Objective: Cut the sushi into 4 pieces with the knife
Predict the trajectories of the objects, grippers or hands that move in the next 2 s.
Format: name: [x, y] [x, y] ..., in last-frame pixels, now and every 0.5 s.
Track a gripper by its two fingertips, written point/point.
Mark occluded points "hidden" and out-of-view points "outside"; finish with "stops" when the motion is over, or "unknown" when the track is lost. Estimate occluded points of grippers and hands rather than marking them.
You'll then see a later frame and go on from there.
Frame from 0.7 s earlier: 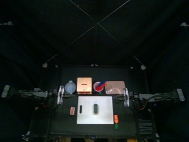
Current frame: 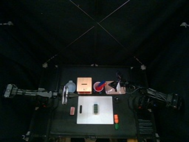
robot's right gripper: [110, 85]/[110, 85] [107, 80]/[111, 78] [104, 82]/[109, 80] [103, 85]/[108, 82] [104, 85]/[107, 83]

